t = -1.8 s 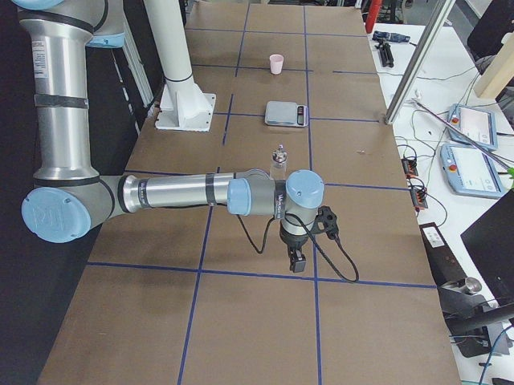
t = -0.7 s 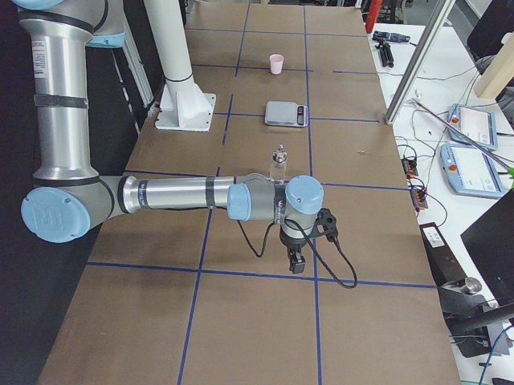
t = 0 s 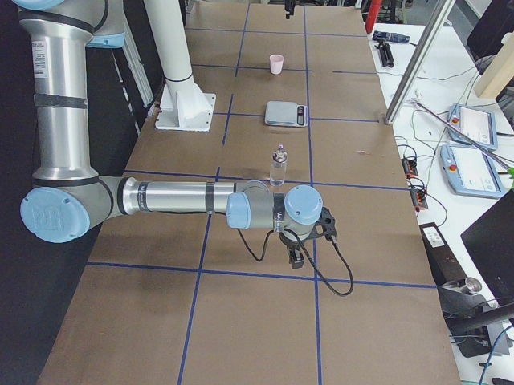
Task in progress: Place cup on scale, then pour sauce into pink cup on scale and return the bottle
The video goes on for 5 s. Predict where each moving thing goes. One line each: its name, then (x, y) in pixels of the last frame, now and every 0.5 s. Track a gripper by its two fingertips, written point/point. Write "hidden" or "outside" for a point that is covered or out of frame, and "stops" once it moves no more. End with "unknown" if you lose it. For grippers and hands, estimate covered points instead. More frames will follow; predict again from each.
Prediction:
pink cup: (276, 64) (276, 64) (276, 64) (276, 64) (276, 64) (278, 64) (282, 66) (286, 91) (288, 100) stops
robot's left gripper: (282, 32)/(279, 36) (278, 42)/(276, 48) (279, 51)/(277, 57) (278, 54)/(276, 60) (276, 59)/(275, 64) (277, 58)/(277, 58) (281, 67)/(281, 67) (285, 90)/(285, 90) (287, 98)/(287, 98) (286, 98)/(286, 99) (284, 94)/(285, 98)
robot's right gripper: (287, 230)/(294, 257) (286, 226)/(293, 254) (285, 229)/(291, 256) (284, 230)/(290, 258) (284, 232)/(290, 259) (284, 230)/(290, 258) (286, 226)/(294, 253) (288, 223)/(296, 250) (287, 223)/(295, 250) stops

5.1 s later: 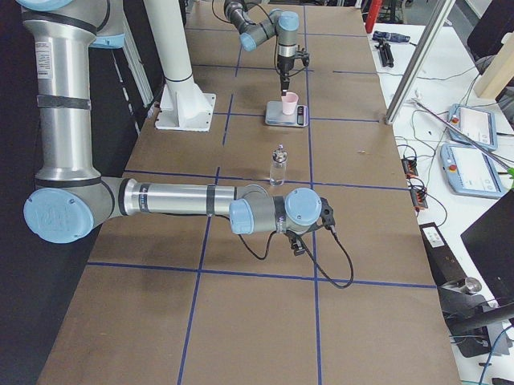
robot's left gripper: (283, 91)/(284, 96) (281, 65)/(281, 68) (285, 60)/(286, 63) stops
robot's right gripper: (285, 219)/(294, 245) (284, 202)/(292, 226) (266, 182)/(274, 203) (257, 164)/(260, 186) (259, 158)/(261, 179) (262, 159)/(265, 179) (261, 163)/(263, 181) (263, 164)/(266, 182) (268, 161)/(270, 179) stops

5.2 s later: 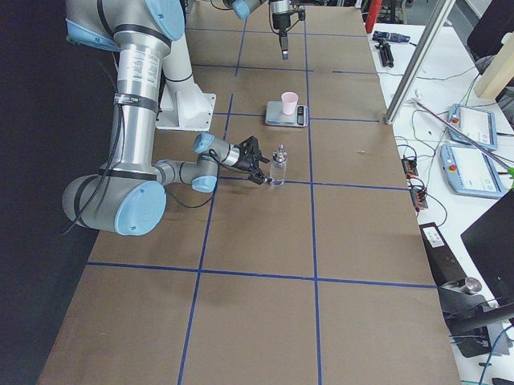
clear glass sauce bottle: (278, 167) (278, 167) (278, 167) (278, 167) (279, 167) (281, 164) (284, 155) (290, 134) (292, 122) (292, 114) (292, 107)
robot's left gripper: (285, 59)/(286, 62) (285, 59)/(286, 62) (285, 59)/(286, 62) (285, 59)/(286, 62) (285, 59)/(286, 62) (285, 59)/(286, 62) (286, 57)/(287, 60) (294, 47)/(296, 49) (299, 43)/(300, 46) stops
robot's right gripper: (270, 163)/(272, 180) (271, 164)/(274, 181) (273, 167)/(275, 183) (278, 164)/(279, 181) (280, 167)/(281, 182) (283, 166)/(284, 177) (287, 154)/(289, 165) (293, 140)/(296, 148) (294, 119)/(297, 125) (294, 112)/(297, 117) (292, 116)/(296, 118)

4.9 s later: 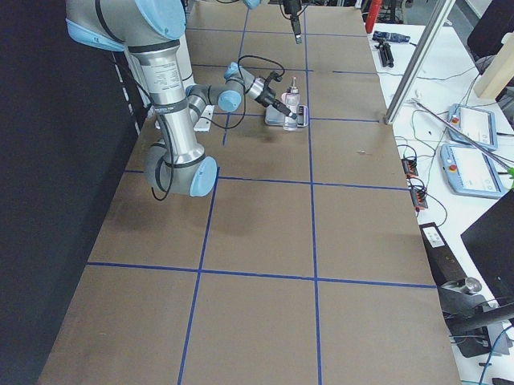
clear glass sauce bottle: (292, 107) (294, 103) (296, 100) (298, 104) (300, 108) stops
robot's right gripper: (293, 116)/(296, 118) (293, 113)/(298, 113) (297, 112)/(303, 110) (302, 115)/(308, 111) (304, 118)/(310, 111) (304, 121)/(311, 112) (305, 119)/(312, 108) (305, 118)/(312, 106) stops

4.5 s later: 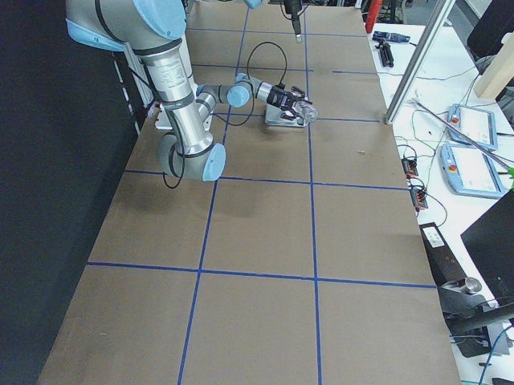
clear glass sauce bottle: (304, 110) (303, 111) (302, 112) (300, 112) (297, 111) (293, 107) (294, 116) (294, 127) (291, 140) (288, 153) (288, 157)
robot's right gripper: (307, 118)/(313, 105) (307, 117)/(313, 104) (307, 116)/(312, 104) (304, 121)/(309, 110) (299, 121)/(304, 114) (296, 118)/(301, 116) (296, 116)/(300, 120) (298, 132)/(300, 140) (291, 158)/(293, 168) stops

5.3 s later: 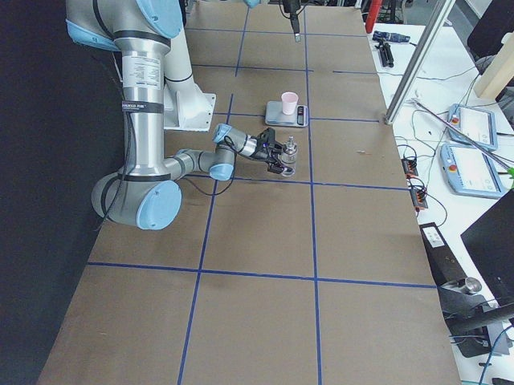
robot's left gripper: (298, 40)/(299, 44) (298, 39)/(298, 43) (297, 38)/(298, 41) (297, 38)/(298, 41) (297, 38)/(298, 41) (297, 38)/(298, 41) (297, 38)/(298, 42) (297, 39)/(297, 42) (299, 36)/(298, 40) (308, 21)/(306, 26) (316, 5)/(313, 11)
robot's right gripper: (292, 159)/(292, 170) (292, 164)/(292, 176) (292, 164)/(292, 175) (291, 165)/(291, 177) (289, 162)/(289, 178) (284, 160)/(284, 176) (271, 164)/(272, 181) (258, 170)/(259, 188) (255, 178)/(256, 197) (255, 203)/(259, 225) (265, 226)/(272, 251)

